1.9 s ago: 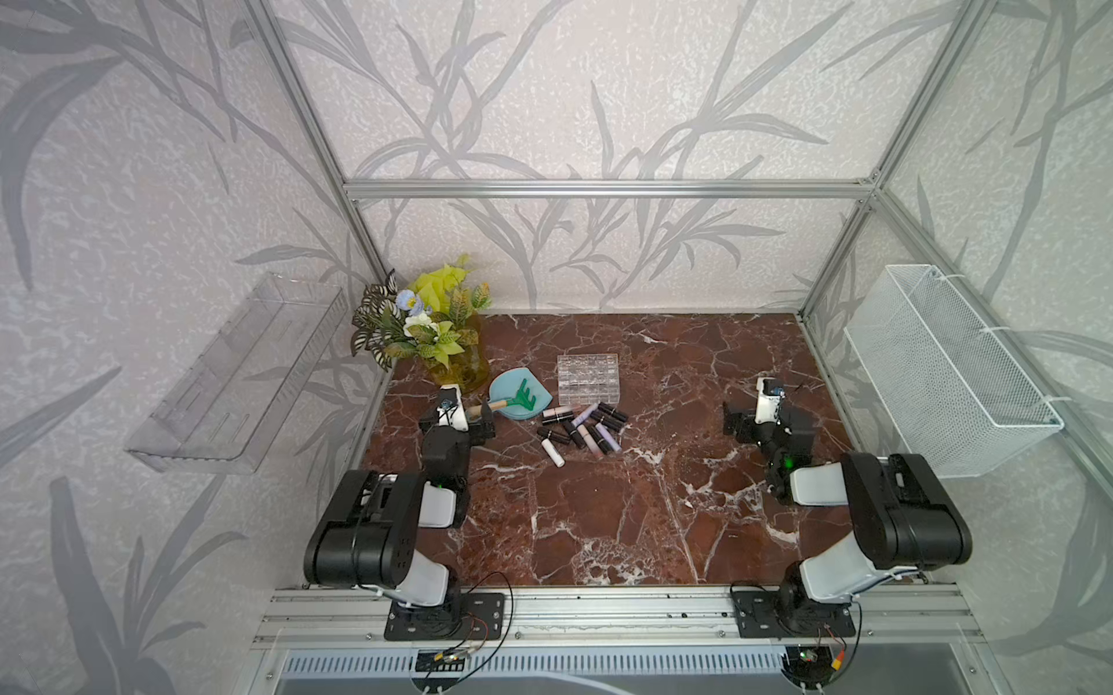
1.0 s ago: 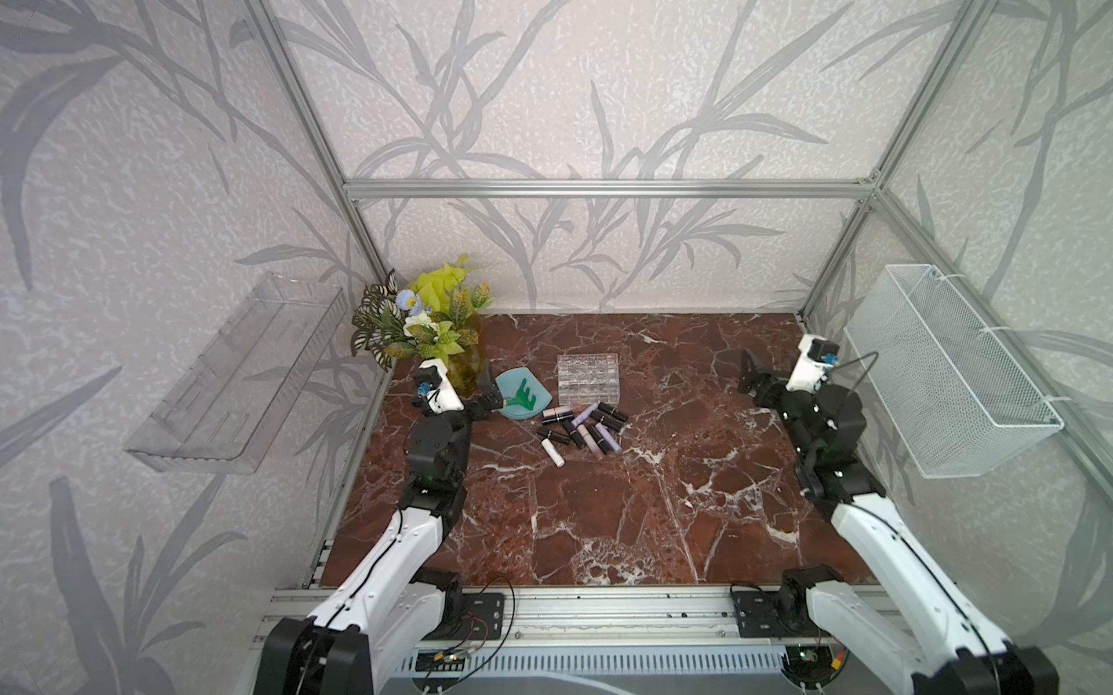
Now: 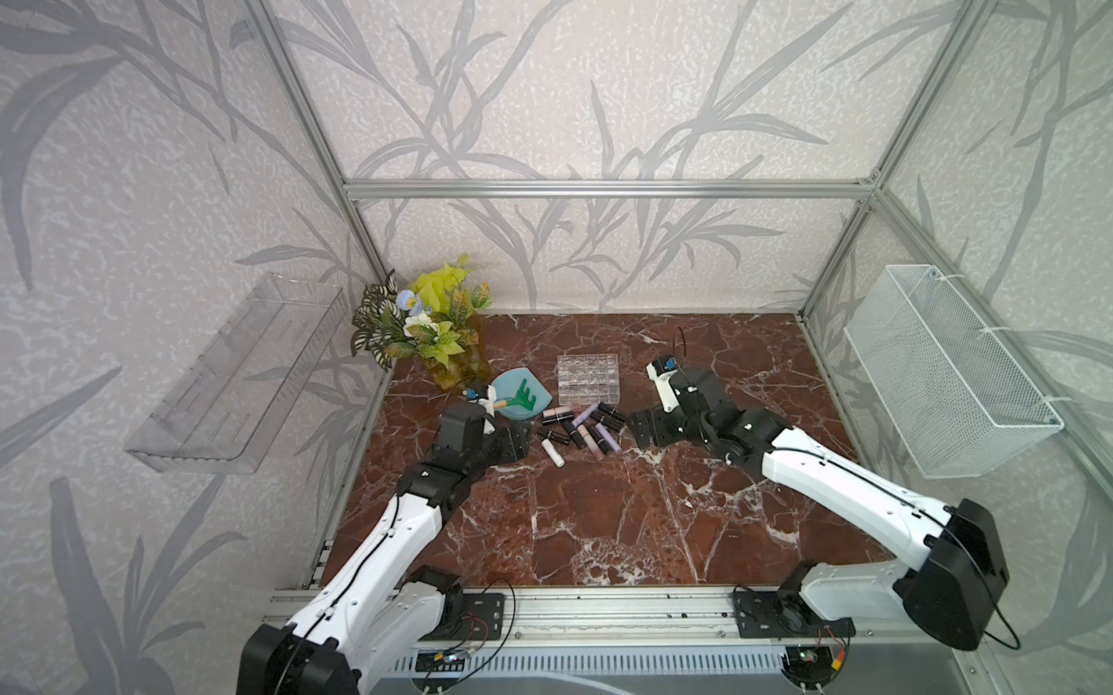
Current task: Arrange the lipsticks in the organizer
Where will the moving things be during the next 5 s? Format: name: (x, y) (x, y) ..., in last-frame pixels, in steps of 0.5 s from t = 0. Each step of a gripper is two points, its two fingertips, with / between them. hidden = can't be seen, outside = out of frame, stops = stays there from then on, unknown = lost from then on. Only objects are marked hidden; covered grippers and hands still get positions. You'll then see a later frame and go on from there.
white lipstick: (553, 452) (553, 452) (553, 452) (554, 453) (554, 456) (564, 448) (576, 435) (582, 427) stops
robot's left gripper: (499, 433)/(529, 428) (482, 427)/(510, 419) (469, 433)/(491, 424) (470, 431)/(492, 422) (467, 431)/(491, 422) (494, 400)/(525, 396) (552, 399)/(569, 402) (558, 410)/(573, 411) (573, 418)/(580, 419) stops
robot's right gripper: (627, 421)/(668, 407) (587, 461)/(611, 445) (548, 465)/(568, 450) (547, 469)/(564, 456) (552, 467)/(559, 461) (572, 466)/(579, 460) (596, 444)/(602, 439) (585, 445)/(591, 440) (582, 443)/(587, 438) (582, 444)/(587, 439) (580, 450)/(601, 429)

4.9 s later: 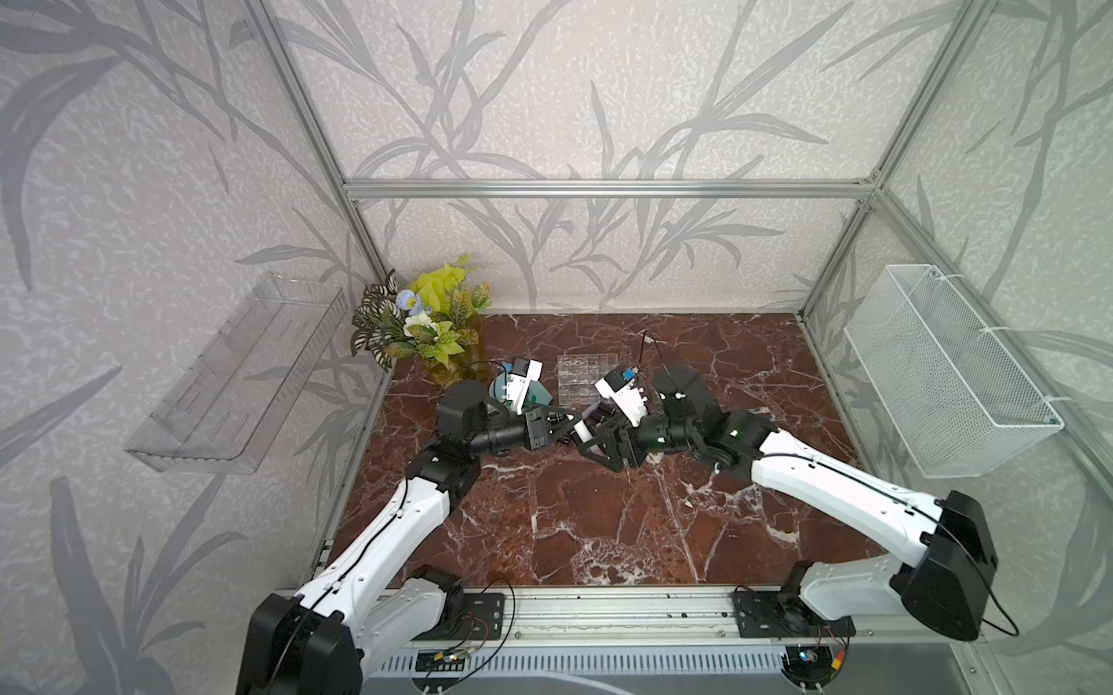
white lipstick: (583, 429) (561, 406) hidden hidden hidden hidden (563, 372) stops
robot's left gripper: (577, 416)/(580, 416) (551, 403)/(558, 402) (552, 351)/(560, 352) (559, 352)/(566, 353) (560, 352)/(567, 353) (559, 354)/(567, 356) (550, 355)/(577, 360) (527, 385)/(553, 387) stops
robot's right gripper: (580, 451)/(597, 432) (602, 445)/(628, 425) (619, 450)/(648, 433) (623, 442)/(651, 429) (634, 443)/(662, 431) (633, 445)/(660, 433) (631, 447)/(659, 436) (608, 456)/(633, 443) stops

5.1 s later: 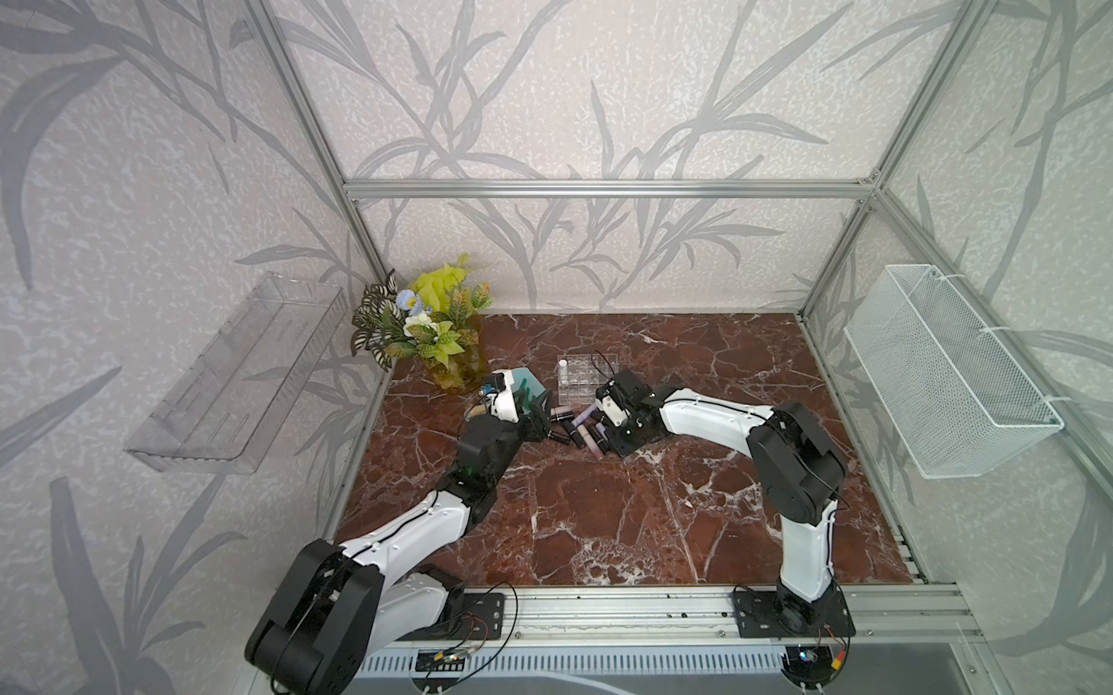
lavender lipstick: (607, 438) (605, 438) (605, 438) (614, 422) (622, 411) (618, 416) (614, 420) (614, 420) (614, 420) hidden hidden
robot's left gripper: (525, 392)/(550, 393) (525, 391)/(550, 392) (525, 391)/(550, 391) (526, 385)/(562, 386) (580, 376)/(603, 383) (600, 400)/(609, 403) (603, 409)/(611, 410) (609, 410)/(615, 412) (607, 406)/(611, 407) (585, 357)/(591, 359) (577, 353)/(584, 354)
robot's right gripper: (612, 449)/(624, 442) (607, 451)/(620, 443) (610, 450)/(617, 445) (621, 441)/(627, 437) (627, 429)/(633, 424) (618, 434)/(624, 429) (614, 435)/(620, 430) (613, 434)/(619, 429) (607, 437)/(627, 422) (609, 429)/(640, 411) (617, 424)/(649, 408)

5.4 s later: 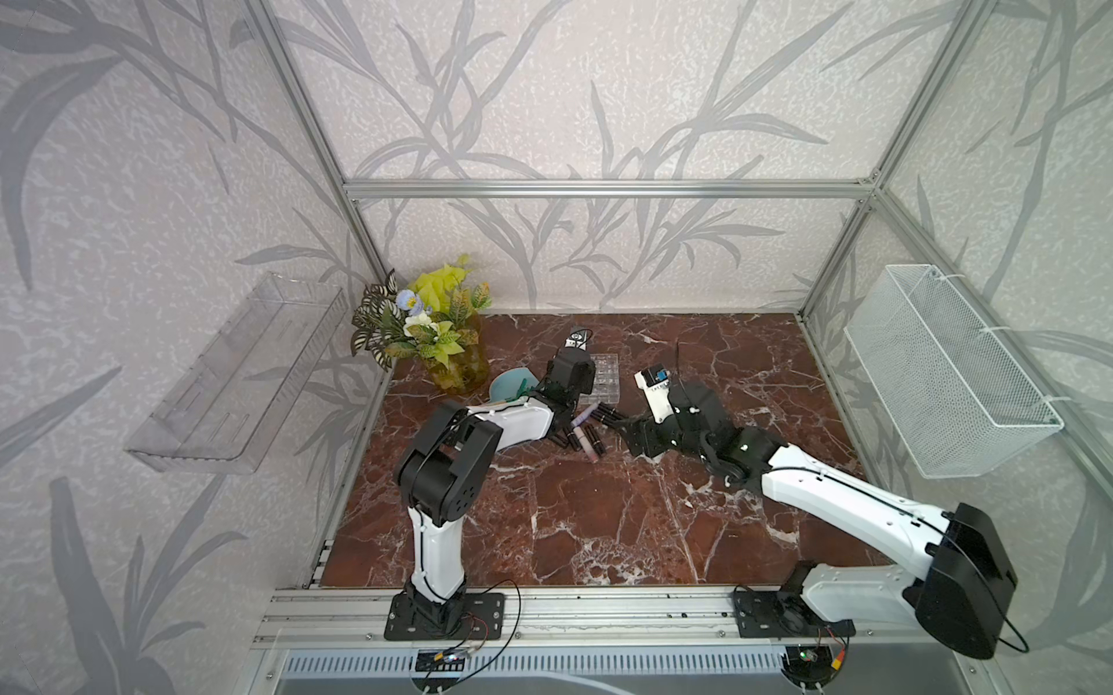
black lipstick: (595, 441) (595, 441) (595, 441) (595, 441) (595, 441) (595, 441) (595, 441) (595, 441) (602, 435) (621, 415) (622, 402)
robot's left gripper: (573, 357)/(580, 359) (572, 357)/(579, 358) (569, 356)/(586, 359) (550, 344)/(578, 346) (528, 373)/(555, 373) (523, 373)/(549, 372) (525, 373)/(550, 372) (526, 375)/(552, 374) (528, 378)/(553, 377) (542, 364)/(571, 366) (585, 371)/(598, 376)
robot's right gripper: (616, 425)/(648, 409) (615, 428)/(646, 412) (612, 434)/(645, 417) (605, 438)/(634, 422) (597, 445)/(617, 434) (597, 454)/(614, 445) (596, 450)/(610, 443) (599, 448)/(609, 443) (602, 447)/(610, 443) (622, 425)/(630, 421) (622, 417)/(629, 413)

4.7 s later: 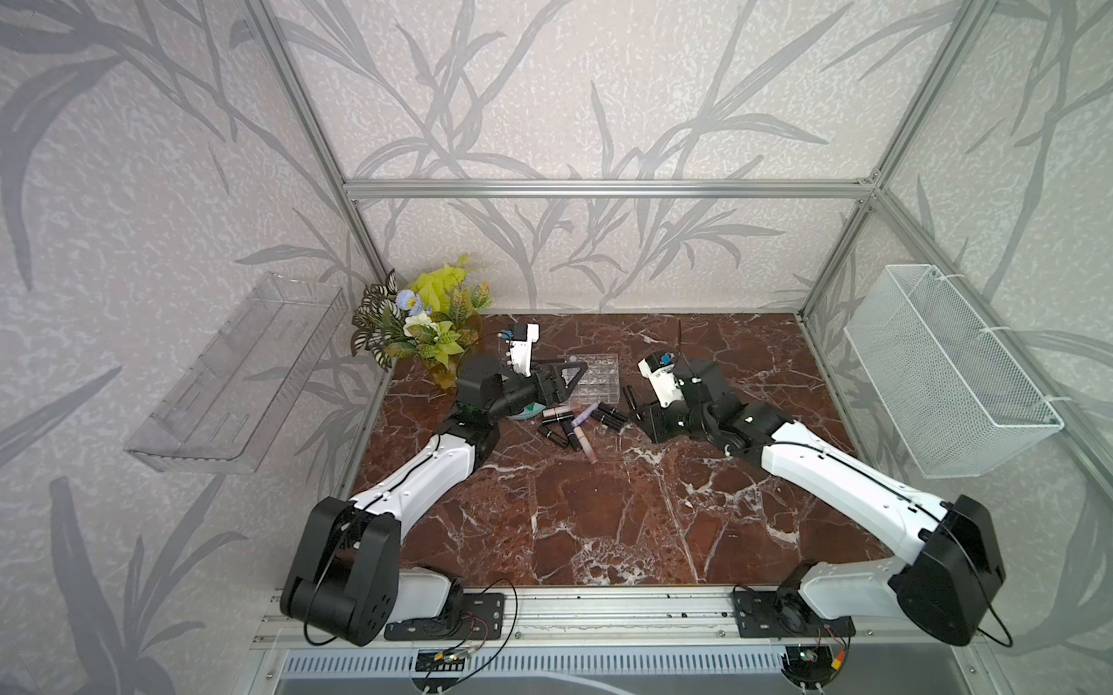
robot's left gripper: (564, 363)/(585, 366) (597, 375)/(608, 381) (611, 387)/(616, 391) (616, 391)/(618, 393) (612, 375)/(616, 377) (593, 360)/(601, 363) (582, 356)/(590, 359) (582, 349)/(590, 351) (582, 350)/(590, 352) (578, 351)/(594, 355) (559, 355)/(584, 359)
robot's right gripper: (630, 416)/(638, 413) (617, 416)/(624, 412) (613, 417)/(619, 413) (614, 418)/(620, 414) (609, 425)/(636, 410) (607, 424)/(635, 410) (609, 429)/(638, 415) (611, 429)/(640, 415) (611, 430)/(640, 416) (610, 431)/(639, 417) (614, 438)/(643, 424)

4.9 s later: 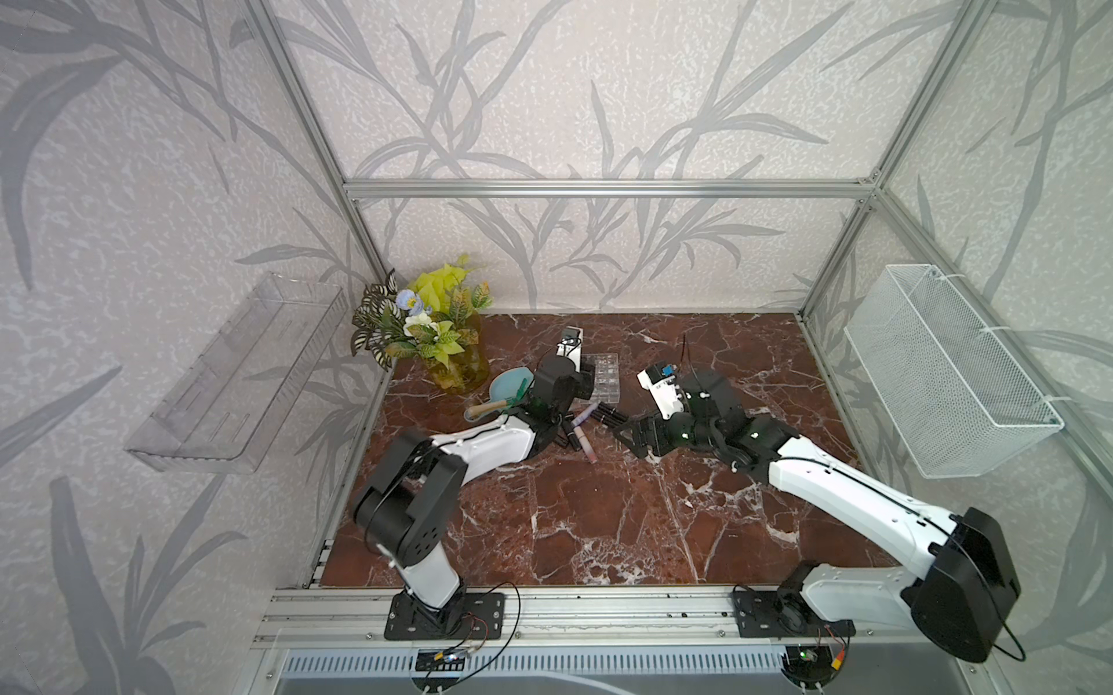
pale pink lipstick: (586, 445) (586, 445) (586, 445) hidden hidden hidden hidden hidden (628, 420) stops
robot's left gripper: (568, 354)/(591, 359) (530, 384)/(553, 383) (519, 381)/(541, 378) (518, 381)/(539, 378) (519, 382)/(541, 379) (530, 384)/(559, 383) (560, 376)/(586, 382) (603, 380)/(615, 390) (618, 400)/(626, 406) (628, 404)/(631, 407) (627, 404)/(630, 407)
robot's right gripper: (614, 434)/(642, 420) (594, 457)/(620, 440) (587, 465)/(607, 452) (585, 462)/(601, 451) (588, 456)/(597, 450) (603, 458)/(611, 453) (630, 438)/(638, 434) (633, 432)/(640, 429) (626, 433)/(632, 430) (627, 433)/(633, 430) (626, 434)/(649, 423)

